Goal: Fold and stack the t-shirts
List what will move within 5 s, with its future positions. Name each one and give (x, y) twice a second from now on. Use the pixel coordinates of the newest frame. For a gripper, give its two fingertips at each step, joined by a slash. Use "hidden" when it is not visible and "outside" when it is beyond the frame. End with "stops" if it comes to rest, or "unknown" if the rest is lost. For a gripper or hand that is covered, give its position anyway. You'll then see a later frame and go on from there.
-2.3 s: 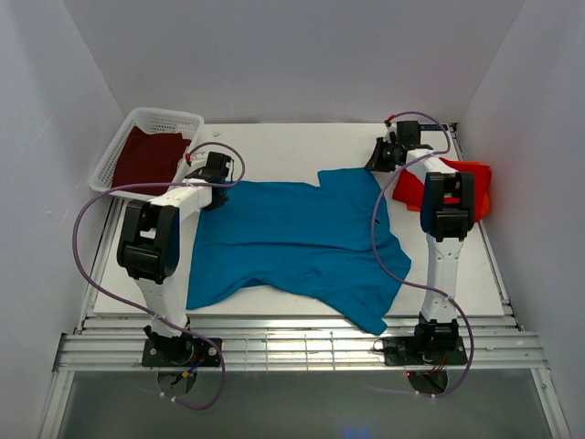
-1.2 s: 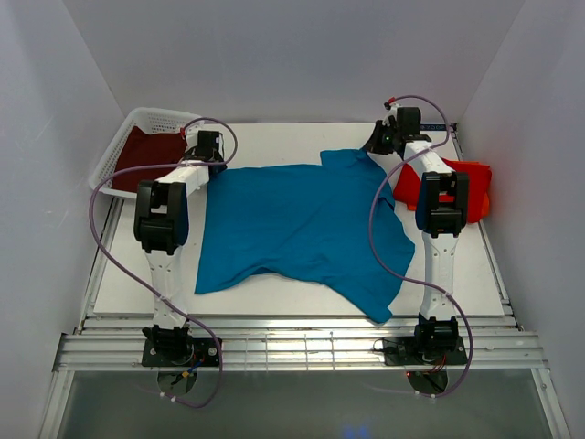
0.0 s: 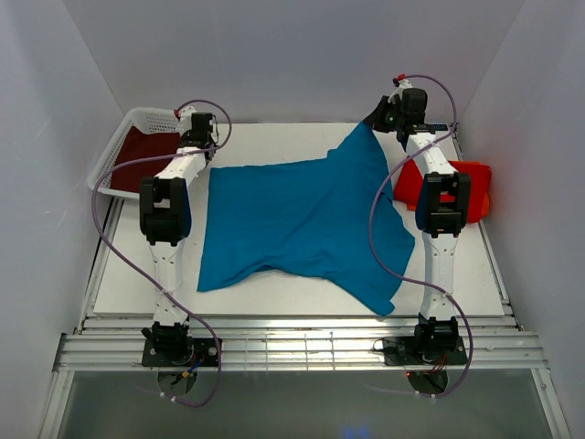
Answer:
blue t-shirt: (310, 218) (311, 214) (311, 215) (310, 215) (308, 215) (307, 216) (307, 220) (308, 227) stops
robot's left gripper: (205, 150)/(205, 150) (205, 150)/(207, 149) (208, 165)/(215, 160) (209, 171)/(213, 167) (214, 166)/(214, 166) (210, 163)/(210, 163) (215, 167)/(215, 167) (210, 183)/(210, 183) (204, 185)/(204, 185) (191, 209)/(206, 201) (208, 182)/(208, 182)
robot's right gripper: (366, 121)/(366, 121) (363, 124)/(363, 124) (362, 131)/(362, 131) (362, 141)/(362, 141) (361, 138)/(361, 138) (364, 150)/(364, 150) (371, 161)/(371, 161) (375, 181)/(375, 181) (378, 187)/(378, 187) (382, 206)/(390, 207) (382, 185)/(383, 186)

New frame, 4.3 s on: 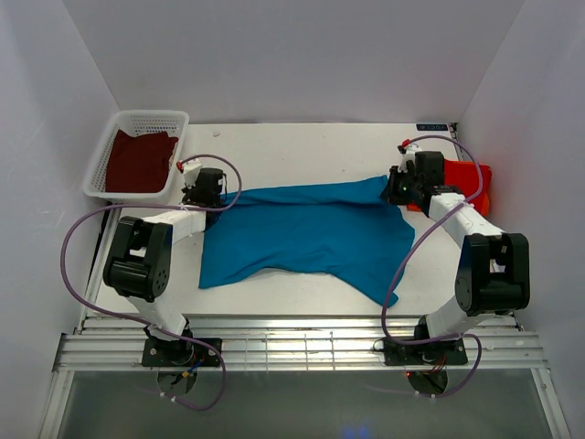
blue t-shirt: (308, 231) (307, 231) (306, 231) (303, 230) (295, 223) (297, 219) (297, 219) (295, 220) (293, 221) stops
robot's left gripper: (202, 198)/(204, 197) (197, 198)/(200, 197) (216, 192)/(216, 192) (207, 193)/(207, 193) (204, 184)/(204, 184) (272, 155)/(275, 155) (333, 180)/(333, 180) (370, 224)/(370, 224) (363, 245)/(363, 245) (362, 259)/(362, 259) (373, 216)/(387, 224)
robot's right gripper: (382, 196)/(382, 196) (383, 198)/(394, 199) (376, 187)/(376, 187) (369, 194)/(369, 194) (357, 180)/(357, 180) (362, 161)/(362, 161) (362, 171)/(362, 171) (366, 174)/(366, 174) (367, 175)/(367, 175) (366, 171)/(366, 171) (368, 155)/(378, 155)

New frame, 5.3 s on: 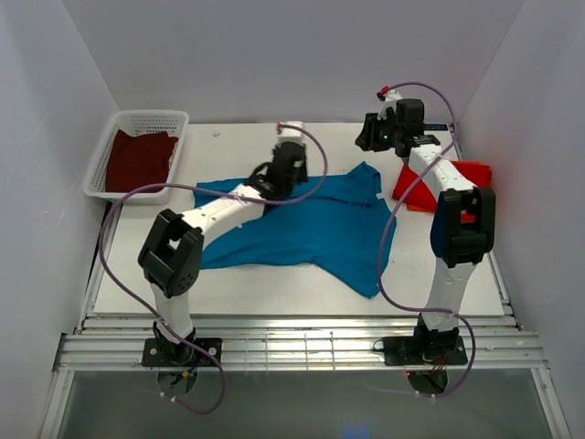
robot's left gripper: (294, 166)/(303, 166) (242, 186)/(263, 182) (234, 191)/(255, 185) (230, 193)/(251, 187) (219, 187)/(239, 180) stops
robot's right gripper: (356, 142)/(365, 141) (338, 176)/(346, 176) (331, 176)/(340, 175) (341, 171)/(344, 171) (350, 178)/(350, 178) (359, 182)/(359, 182) (349, 165)/(358, 165) (335, 171)/(342, 170) (334, 179)/(341, 178) (335, 183)/(337, 183) (339, 176)/(340, 176)

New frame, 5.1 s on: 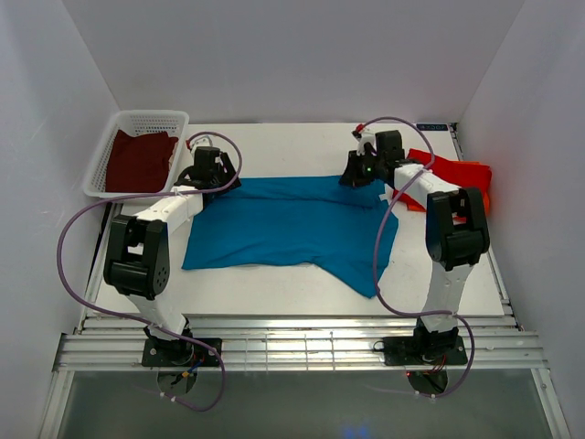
robot's right gripper: (339, 182)/(340, 182) (331, 214)/(332, 214) (328, 179)/(336, 177) (330, 181)/(338, 180) (337, 189)/(342, 188) (340, 194)/(341, 194) (340, 189)/(346, 188) (335, 181)/(342, 179) (335, 191)/(342, 190) (338, 191)/(340, 190) (339, 199)/(341, 198)

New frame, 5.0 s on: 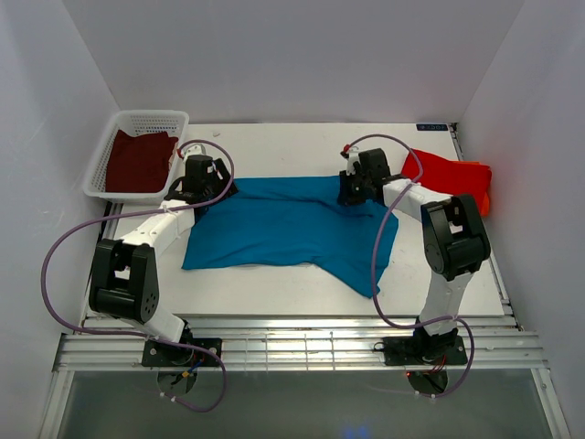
robot's left gripper: (214, 196)/(235, 186) (215, 198)/(235, 188) (210, 182)/(230, 172) (209, 182)/(229, 173) (210, 183)/(229, 174) (213, 183)/(232, 176) (207, 201)/(225, 193) (200, 203)/(218, 194) (208, 199)/(216, 195) (203, 193)/(209, 189) (210, 183)/(217, 180)
robot's right gripper: (338, 201)/(340, 201) (331, 221)/(335, 220) (336, 205)/(339, 204) (329, 206)/(329, 206) (325, 217)/(325, 217) (317, 191)/(317, 191) (317, 196)/(317, 196) (317, 196)/(317, 196) (317, 196)/(317, 196) (321, 194)/(321, 194) (325, 186)/(325, 186)

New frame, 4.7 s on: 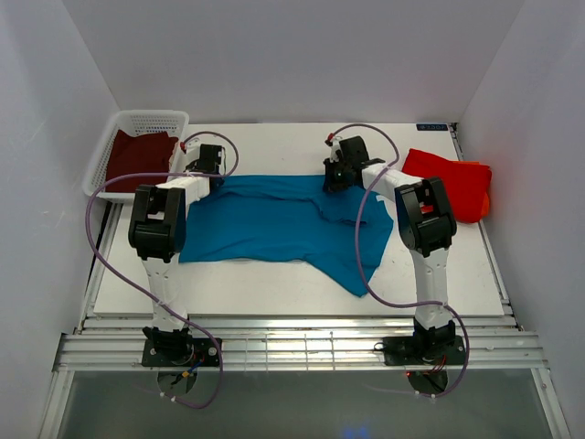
robot's left gripper: (204, 187)/(211, 184) (211, 183)/(218, 180) (209, 185)/(216, 183) (208, 185)/(214, 182) (209, 187)/(215, 185) (210, 186)/(215, 184) (208, 186)/(213, 183) (210, 195)/(212, 193) (208, 194)/(208, 194) stops
robot's right gripper: (325, 189)/(325, 189) (307, 166)/(307, 166) (252, 187)/(252, 187) (245, 178)/(245, 178) (240, 186)/(240, 186) (236, 193)/(236, 193) (235, 206)/(235, 206) (236, 206)/(236, 206) (231, 197)/(231, 197) (227, 192)/(227, 192) (228, 197)/(228, 197)

